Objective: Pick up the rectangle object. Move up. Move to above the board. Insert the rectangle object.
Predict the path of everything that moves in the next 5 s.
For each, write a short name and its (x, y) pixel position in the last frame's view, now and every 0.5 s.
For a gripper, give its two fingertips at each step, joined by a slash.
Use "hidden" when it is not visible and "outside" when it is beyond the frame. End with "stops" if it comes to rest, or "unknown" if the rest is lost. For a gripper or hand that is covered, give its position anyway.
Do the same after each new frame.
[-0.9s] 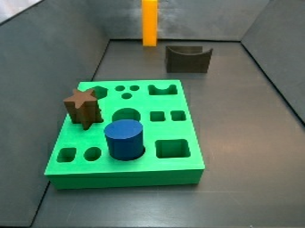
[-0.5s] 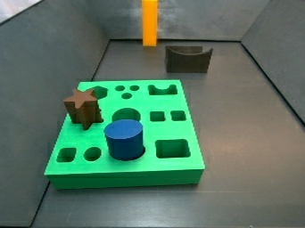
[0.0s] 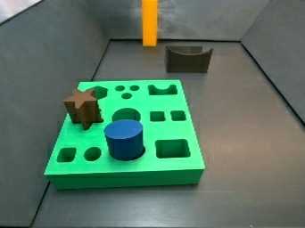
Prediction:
orange rectangular block: (150, 23) (150, 23) (150, 23) (149, 23) (149, 23) (150, 22) (151, 16) (148, 10) (146, 6) (143, 3) (143, 5)
gripper: outside outside (161, 5)/(137, 4) (163, 15)/(139, 15) (156, 15)/(145, 15) (157, 13)/(146, 13) (158, 3)/(146, 3) outside outside outside outside

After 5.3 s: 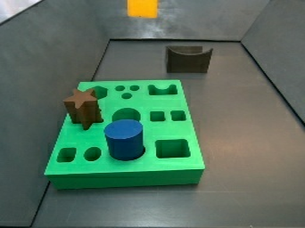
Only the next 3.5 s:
orange rectangular block: (142, 6) (153, 19) (163, 31) (177, 52) (187, 80) (178, 99) (170, 109) (177, 126)
gripper: outside outside outside (194, 35)/(163, 39) (200, 69)/(170, 74) (190, 92)/(162, 97) (182, 98)/(154, 103) (187, 126)/(161, 129)

